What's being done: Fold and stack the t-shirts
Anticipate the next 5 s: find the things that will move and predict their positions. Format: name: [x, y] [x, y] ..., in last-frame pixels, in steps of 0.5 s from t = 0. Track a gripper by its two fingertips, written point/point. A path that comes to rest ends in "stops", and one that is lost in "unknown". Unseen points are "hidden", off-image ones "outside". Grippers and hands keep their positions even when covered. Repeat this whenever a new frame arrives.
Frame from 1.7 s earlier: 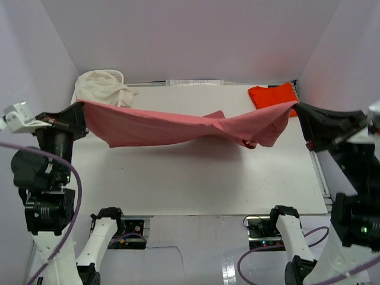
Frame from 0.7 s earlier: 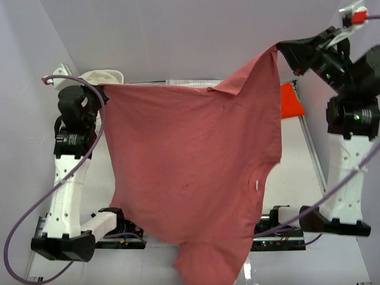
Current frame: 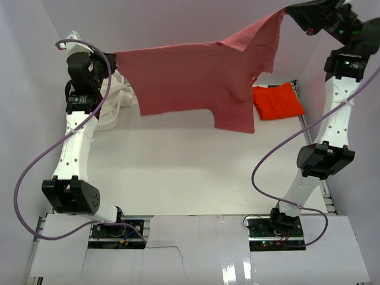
dusty pink t-shirt: [205, 78] [202, 124] [200, 153] [200, 150] [207, 138] [199, 169] [193, 184] [194, 162] [192, 147] [187, 147] [186, 148]
robot's left gripper: [113, 55]/[113, 55] [121, 117]/[121, 117] [125, 156]/[125, 156] [119, 155]/[119, 155] [101, 115]/[101, 115] [60, 124]/[60, 124] [61, 123]/[61, 123] [91, 101]/[91, 101] [113, 107]/[113, 107] [118, 99]/[118, 99] [124, 98]/[124, 98]
robot's right gripper: [286, 6]/[286, 6] [260, 109]/[260, 109] [246, 157]/[246, 157] [249, 161]/[249, 161] [279, 109]/[279, 109] [306, 110]/[306, 110] [299, 87]/[299, 87] [288, 53]/[288, 53] [265, 69]/[265, 69] [238, 69]/[238, 69] [235, 77]/[235, 77]

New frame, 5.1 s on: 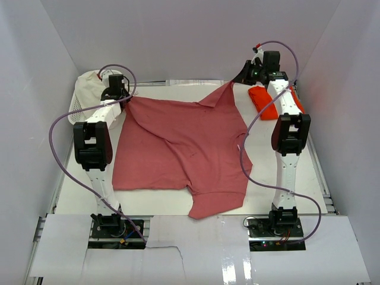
robot's left gripper: [124, 98]/[124, 98] [127, 92]/[127, 92] [133, 94]/[133, 94] [138, 96]/[138, 96] [139, 91]/[139, 91] [139, 90]/[139, 90] [139, 100]/[139, 100] [137, 95]/[137, 95] stops
robot's right gripper: [234, 80]/[234, 80] [238, 82]/[238, 82] [241, 84]/[241, 84] [250, 81]/[250, 81] [233, 90]/[233, 90] [237, 84]/[237, 84] [239, 94]/[239, 94] [241, 91]/[241, 91] [234, 99]/[234, 99] [222, 89]/[222, 89] [231, 119]/[231, 119]

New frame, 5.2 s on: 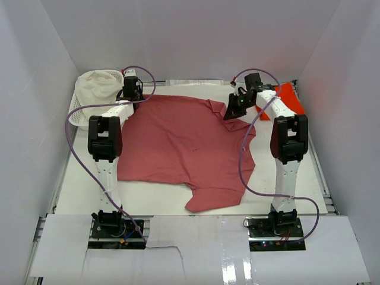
robot's left gripper: [138, 97]/[138, 97] [138, 97]/[138, 97] [139, 97]/[139, 97] [139, 97]/[139, 97] [138, 97]/[138, 97] [138, 97]/[138, 97] [138, 97]/[138, 97] [139, 97]/[139, 97] [136, 96]/[136, 96] [135, 94]/[135, 94] [133, 90]/[133, 90]
robot's right gripper: [225, 119]/[225, 119] [235, 96]/[235, 96] [215, 122]/[215, 122] [223, 110]/[223, 110] [223, 108]/[223, 108] [217, 106]/[217, 106] [238, 104]/[238, 104] [223, 112]/[223, 112] [231, 111]/[231, 111] [233, 113]/[233, 113] [231, 121]/[231, 121]

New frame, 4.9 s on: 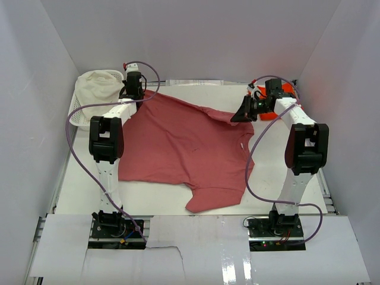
robot's left gripper: [133, 90]/[133, 90] [134, 94]/[134, 94] [137, 103]/[137, 103] [135, 104]/[135, 104] [135, 99]/[135, 99] [132, 102]/[132, 102] [130, 101]/[130, 101] [130, 104]/[130, 104] [129, 107]/[129, 107] [123, 111]/[133, 112] [120, 110]/[137, 111]
robot's right gripper: [231, 120]/[231, 120] [233, 123]/[233, 123] [233, 129]/[233, 129] [234, 129]/[234, 129] [234, 129]/[234, 129] [236, 129]/[236, 129] [237, 129]/[237, 129] [239, 127]/[239, 127] [239, 132]/[239, 132] [237, 138]/[239, 138] [242, 135]/[246, 136]

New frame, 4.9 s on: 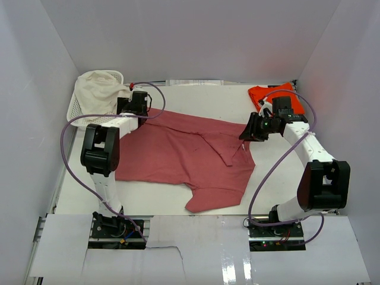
dusty pink t-shirt: [186, 154] [186, 154] [186, 154] [188, 153] [191, 147] [193, 144] stops
robot's left gripper: [118, 114]/[135, 115] [135, 97]/[152, 99] [144, 107]/[157, 109] [147, 111]/[154, 112] [143, 113]/[150, 113] [143, 115]/[152, 113] [146, 115]/[156, 114] [150, 116]/[161, 115] [151, 115]/[162, 113] [153, 115]/[164, 114] [155, 116]/[166, 114]
robot's right gripper: [240, 138]/[244, 139] [247, 137]/[247, 137] [243, 139]/[243, 139] [242, 140]/[242, 140] [240, 125]/[240, 125] [243, 119]/[245, 119] [230, 100]/[234, 100] [216, 115]/[221, 115] [211, 117]/[214, 117] [213, 119]/[213, 119] [210, 120]/[210, 120]

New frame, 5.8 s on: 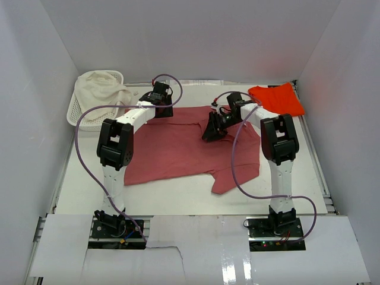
robot's left gripper: [157, 116]/[169, 115] [160, 116]/[172, 116] [182, 107]/[194, 106] [189, 118]/[200, 117] [178, 117]/[191, 115] [177, 147]/[190, 143] [185, 150]/[197, 147] stops
robot's right gripper: [202, 138]/[206, 140] [207, 125]/[209, 127] [210, 130]/[212, 132] [213, 150]/[215, 152] [213, 163]/[219, 162] [216, 189]/[223, 185] [210, 193]/[218, 189] [221, 186]/[221, 186] [209, 168]/[209, 168] [208, 170]/[216, 166] [216, 187]/[223, 185]

